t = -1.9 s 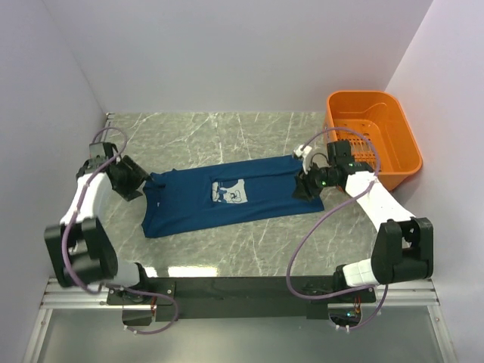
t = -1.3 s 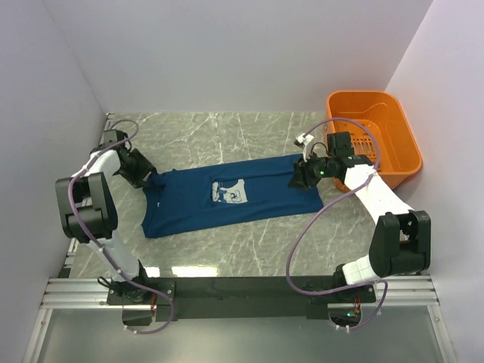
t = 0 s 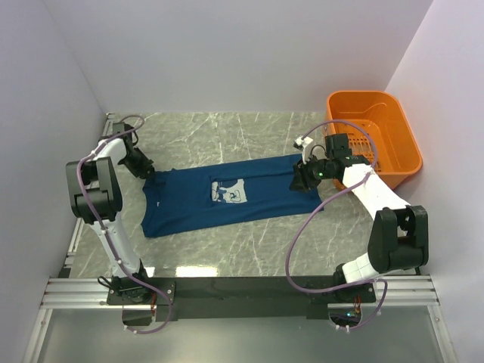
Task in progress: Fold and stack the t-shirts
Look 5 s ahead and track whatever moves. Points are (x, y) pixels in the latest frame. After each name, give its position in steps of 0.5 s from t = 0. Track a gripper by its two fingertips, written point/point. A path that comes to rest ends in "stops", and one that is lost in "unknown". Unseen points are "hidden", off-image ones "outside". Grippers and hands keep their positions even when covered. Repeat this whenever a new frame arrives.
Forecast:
blue t-shirt: (230, 194) (230, 194) (230, 194) (230, 194) (224, 190) (215, 180) (212, 175) (212, 175) (212, 175) (212, 175) (216, 184)
robot's left gripper: (153, 178)/(155, 176) (136, 174)/(143, 166) (143, 186)/(157, 175) (151, 182)/(152, 181) (149, 172)/(149, 172) (149, 143)/(149, 143) (138, 129)/(148, 122) (100, 132)/(123, 117) (114, 189)/(136, 173) (121, 190)/(141, 174) (134, 205)/(151, 187)
robot's right gripper: (290, 188)/(295, 182) (289, 189)/(295, 183) (289, 189)/(295, 184) (289, 190)/(295, 184) (289, 190)/(295, 185) (290, 191)/(296, 185) (283, 191)/(287, 183) (254, 214)/(252, 204) (248, 215)/(248, 206) (250, 210)/(250, 208) (252, 224)/(252, 224)

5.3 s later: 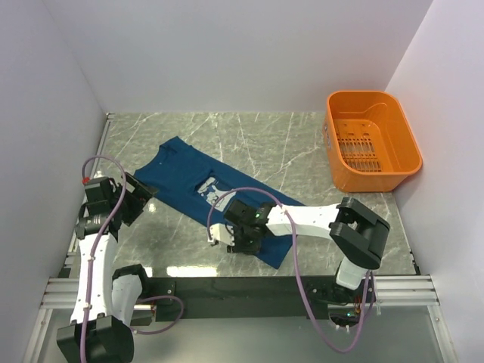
robot's left gripper: (142, 209)/(156, 190) (144, 209)/(157, 190) (145, 209)/(157, 189) (146, 209)/(157, 189) (147, 210)/(156, 192) (148, 201)/(156, 187) (149, 200)/(157, 186) (165, 167)/(172, 160) (183, 155)/(189, 149) (183, 152)/(189, 146) (193, 143)/(196, 139)
robot's right gripper: (247, 253)/(247, 247) (225, 182)/(229, 174) (221, 171)/(230, 169) (223, 166)/(232, 165) (223, 166)/(232, 165) (224, 154)/(224, 154) (220, 167)/(220, 167) (222, 166)/(222, 166) (227, 161)/(227, 161) (254, 151)/(254, 151) (256, 147)/(257, 147)

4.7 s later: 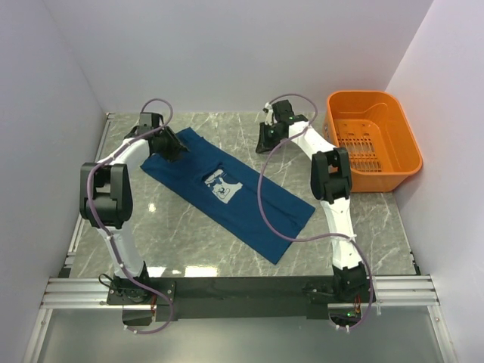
blue t-shirt: (228, 195) (229, 195) (235, 193) (240, 191) (246, 188) (246, 188) (246, 188) (246, 188) (246, 188) (245, 189) (239, 192)
robot's left gripper: (184, 156)/(189, 151) (200, 148)/(200, 148) (201, 152)/(201, 152) (215, 143)/(215, 143) (231, 141)/(231, 141) (213, 123)/(218, 118) (203, 173)/(209, 170) (230, 205)/(236, 201) (236, 217)/(238, 216) (234, 222)/(235, 221) (219, 223)/(219, 223)
robot's right gripper: (256, 152)/(257, 152) (257, 143)/(258, 143) (264, 148)/(265, 148) (271, 144)/(272, 144) (274, 150)/(275, 150) (278, 162)/(279, 161) (286, 192)/(286, 191) stops

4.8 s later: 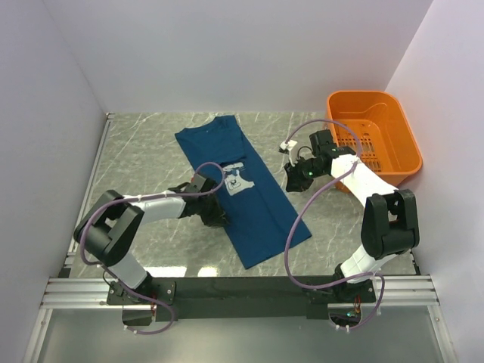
blue t-shirt: (243, 191) (231, 195) stops
robot's left gripper: (227, 223)/(228, 222) (209, 225)/(210, 224) (197, 193)/(213, 191) (194, 173)/(214, 190) (220, 228)/(224, 257) (223, 248)/(222, 273) (225, 253)/(223, 273) (227, 259)/(226, 269) (227, 263)/(227, 263) stops
robot's right gripper: (287, 190)/(287, 189) (284, 191)/(285, 190) (272, 200)/(272, 196) (283, 237)/(273, 218) (289, 257)/(280, 241) (284, 251)/(278, 236) (285, 246)/(280, 231) (286, 251)/(280, 234) (286, 256)/(277, 239) (283, 261)/(273, 246) (275, 258)/(272, 251)

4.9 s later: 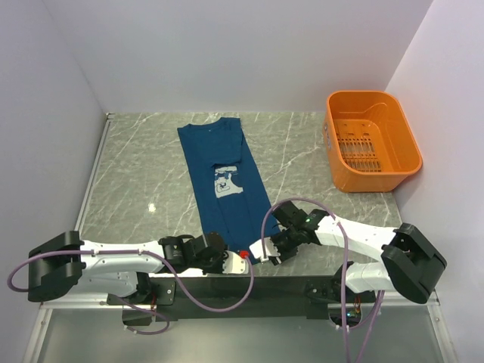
blue t-shirt: (231, 195) (231, 194) (229, 190) (227, 183) (226, 177) (225, 171) (224, 168) stops
robot's left gripper: (226, 262)/(226, 262) (226, 262)/(226, 262) (227, 259)/(227, 259) (225, 233)/(225, 233) (216, 206)/(216, 206) (210, 183)/(210, 183) (207, 171)/(207, 171) (204, 168)/(204, 168) (202, 167)/(202, 167) (199, 166)/(199, 166) (196, 162)/(200, 165)
robot's right gripper: (276, 258)/(271, 250) (272, 250)/(272, 250) (273, 247)/(273, 247) (272, 231)/(272, 231) (259, 199)/(259, 199) (250, 177)/(250, 177) (244, 163)/(244, 163) (242, 157)/(242, 157) (241, 155)/(241, 155) (240, 153)/(240, 153) (238, 152)/(241, 148)

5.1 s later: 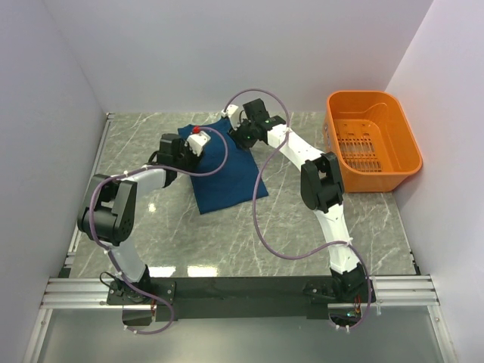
blue t-shirt: (222, 166) (222, 166) (222, 166) (222, 166) (222, 166) (221, 166) (220, 166) (225, 181) (233, 200) (235, 202) (234, 198)
robot's left gripper: (193, 156)/(200, 163) (181, 138)/(195, 145) (199, 174)/(209, 196) (207, 195)/(212, 216) (204, 197)/(208, 213) (204, 202)/(205, 205) (206, 204)/(207, 205) (208, 213)/(208, 214) (214, 243)/(214, 244) (215, 236)/(215, 237) (208, 206)/(208, 207)
robot's right gripper: (237, 148)/(242, 142) (248, 157)/(251, 150) (267, 197)/(262, 183) (262, 198)/(258, 184) (263, 197)/(260, 184) (262, 200)/(259, 187) (260, 194)/(260, 194) (266, 210)/(266, 210) (276, 231)/(276, 231) (272, 222)/(272, 222) (261, 197)/(261, 197)

